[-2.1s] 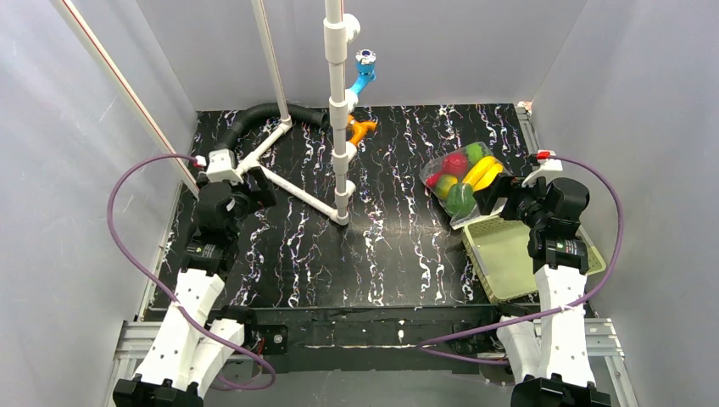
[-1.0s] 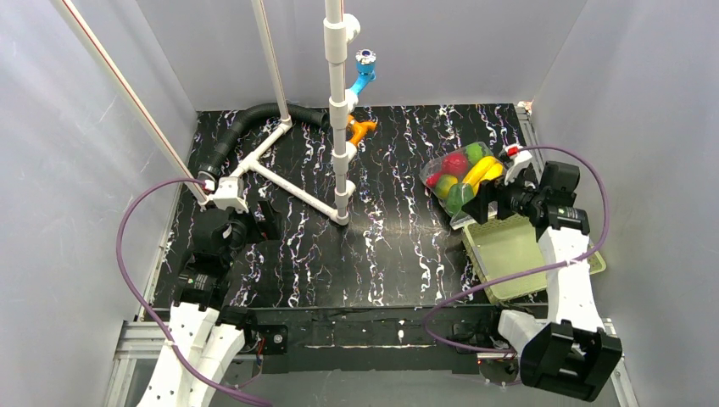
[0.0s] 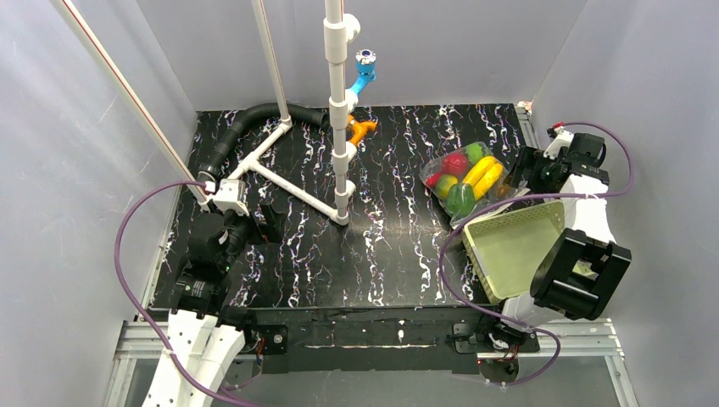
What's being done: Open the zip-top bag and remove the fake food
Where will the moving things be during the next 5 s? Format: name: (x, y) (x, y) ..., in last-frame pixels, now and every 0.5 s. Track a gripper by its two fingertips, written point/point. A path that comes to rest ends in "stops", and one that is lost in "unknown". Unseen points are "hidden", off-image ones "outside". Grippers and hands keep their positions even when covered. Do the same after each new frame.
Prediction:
clear zip-top bag of fake food: (467, 183) (467, 183) (467, 183) (467, 183) (467, 183) (467, 183) (467, 182) (459, 180) (447, 177) (438, 198) (424, 227)
robot's left gripper: (252, 211)/(286, 213) (254, 211)/(287, 214) (255, 211)/(288, 214) (254, 211)/(287, 214) (254, 211)/(287, 214) (254, 211)/(287, 214) (257, 210)/(290, 213) (261, 211)/(293, 215) (264, 210)/(295, 216) (276, 209)/(304, 219) (311, 220)/(328, 241)
robot's right gripper: (506, 182)/(535, 189) (502, 182)/(528, 191) (507, 177)/(513, 179) (506, 180)/(515, 183) (515, 179)/(542, 190) (506, 185)/(521, 194) (512, 183)/(512, 183) (490, 144)/(490, 144) (456, 144)/(456, 144) (439, 178)/(439, 178) (418, 219)/(418, 219)

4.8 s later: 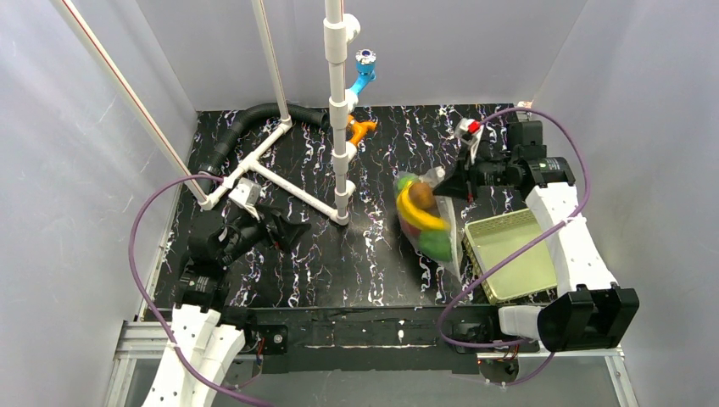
clear zip-top bag of fake food: (428, 218) (418, 240) (413, 253) (411, 257) stops
robot's left gripper: (286, 210)/(311, 224) (323, 227)/(337, 253) (362, 250)/(373, 286) (360, 243)/(375, 278) (359, 245)/(375, 279) (355, 243)/(373, 274) (370, 247)/(385, 277) (387, 248)/(395, 276) (394, 263)/(395, 268) (386, 256)/(387, 257) (385, 258)/(386, 259)
robot's right gripper: (432, 190)/(432, 190) (415, 228)/(415, 228) (407, 251)/(407, 251) (405, 262)/(405, 262) (402, 268)/(402, 268) (400, 271)/(400, 271) (400, 271)/(400, 271) (399, 270)/(399, 270) (399, 271)/(399, 271) (402, 276)/(396, 264) (405, 275)/(395, 253)

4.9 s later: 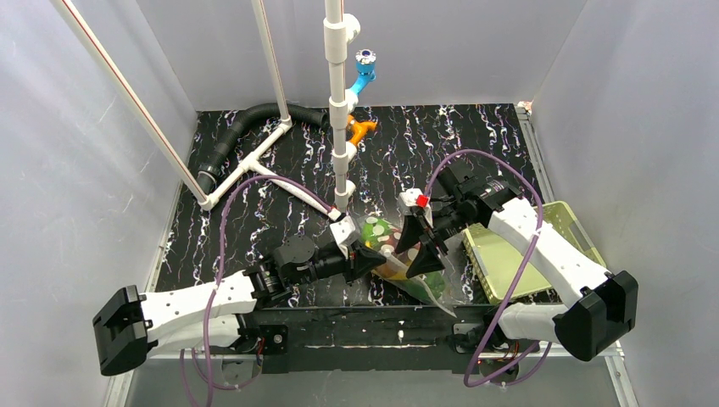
clear zip-top bag of fake food: (409, 260) (409, 260) (409, 260) (408, 260) (408, 260) (407, 259) (407, 259) (404, 259) (398, 259) (389, 259) (382, 261)
robot's left gripper: (386, 258)/(386, 259) (388, 257)/(388, 258) (389, 257)/(389, 258) (390, 257)/(391, 258) (391, 258)/(391, 258) (390, 257)/(390, 258) (384, 254)/(385, 255) (381, 250)/(382, 251) (373, 247)/(374, 248) (369, 244)/(370, 245) (365, 246)/(365, 247)
robot's right gripper: (405, 275)/(395, 253) (403, 273)/(393, 249) (403, 273)/(393, 249) (397, 264)/(390, 245) (390, 257)/(386, 244) (385, 254)/(385, 252) (386, 254)/(386, 253) (390, 252)/(390, 251) (394, 251)/(394, 251) (398, 240)/(397, 239) (400, 239)/(400, 238)

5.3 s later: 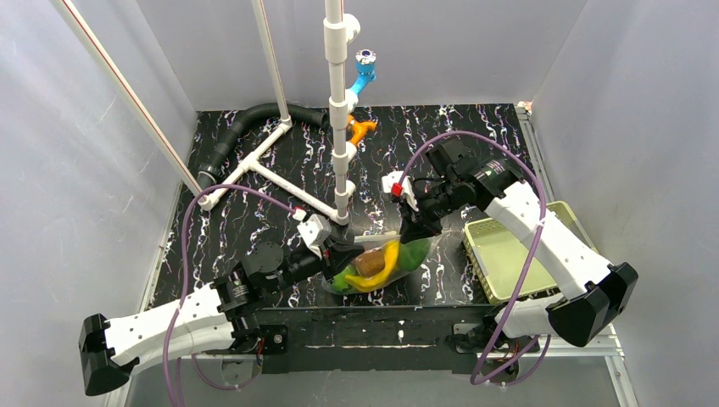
clear zip-top bag of fake food: (380, 262) (379, 262) (374, 262) (372, 251) (371, 240) (371, 249) (376, 256) stops
robot's left gripper: (363, 246)/(364, 247) (359, 247)/(359, 248) (345, 246)/(346, 247) (339, 246)/(339, 246) (335, 245)/(336, 245) (339, 236)/(340, 237) (345, 251)/(345, 252) (351, 259)/(351, 260) (348, 259)/(348, 260) (346, 260)/(347, 261) (356, 261)/(356, 262)
robot's right gripper: (401, 238)/(401, 237) (405, 238)/(405, 237) (412, 233)/(412, 232) (414, 222)/(414, 221) (414, 215)/(414, 214) (408, 190)/(408, 189) (419, 223)/(419, 222) (423, 238)/(423, 237) (428, 241)/(428, 239) (435, 239)/(435, 238) (436, 229)/(436, 228)

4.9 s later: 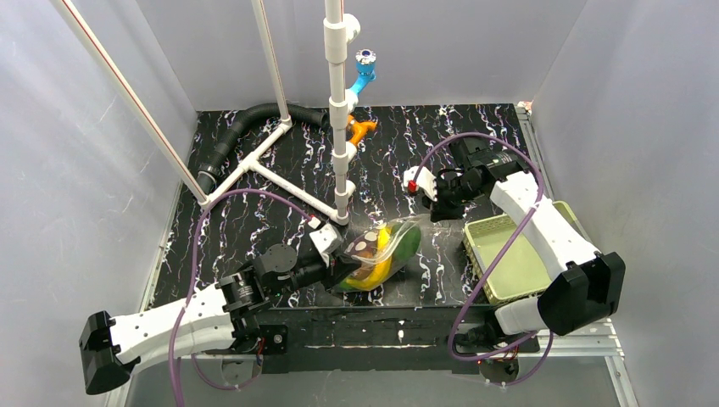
robot's left gripper: (361, 262)/(361, 263) (364, 261)/(364, 262) (363, 255)/(363, 256) (365, 253)/(365, 254) (365, 253)/(366, 254) (366, 253)/(367, 254) (366, 253)/(366, 254) (365, 253)/(366, 253) (365, 252)/(365, 253) (365, 252)/(366, 253) (347, 242)/(368, 264)
robot's right gripper: (431, 218)/(431, 217) (432, 234)/(432, 232) (428, 254)/(427, 236) (423, 261)/(419, 234) (418, 251)/(414, 225) (407, 232)/(407, 211) (409, 224)/(411, 209) (407, 232)/(407, 218) (405, 237)/(404, 233) (403, 225)/(403, 225) (399, 218)/(399, 218)

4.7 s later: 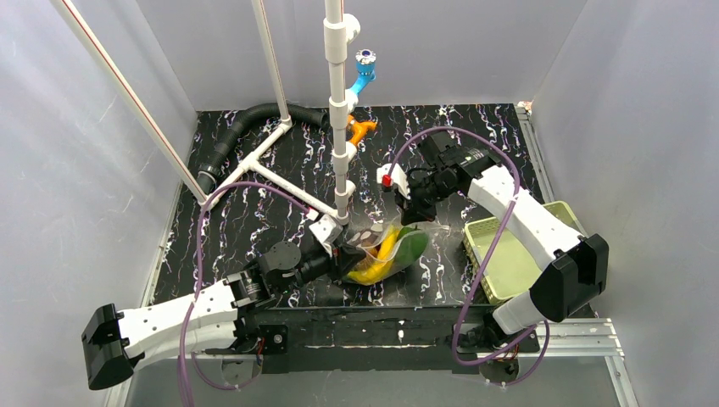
robot's left gripper: (365, 252)/(366, 253) (344, 241)/(366, 263) (329, 230)/(355, 246) (333, 221)/(358, 227) (342, 225)/(367, 231) (347, 219)/(373, 226) (364, 225)/(387, 234) (370, 234)/(390, 244) (375, 236)/(385, 241) (377, 234)/(378, 234) (376, 233)/(377, 233)
robot's right gripper: (402, 222)/(402, 222) (399, 219)/(399, 219) (395, 223)/(395, 223) (395, 227)/(395, 227) (394, 229)/(394, 229) (392, 231)/(392, 231) (392, 231)/(392, 231) (391, 233)/(391, 233) (390, 233)/(390, 233) (391, 237)/(389, 225) (407, 247)/(398, 220)

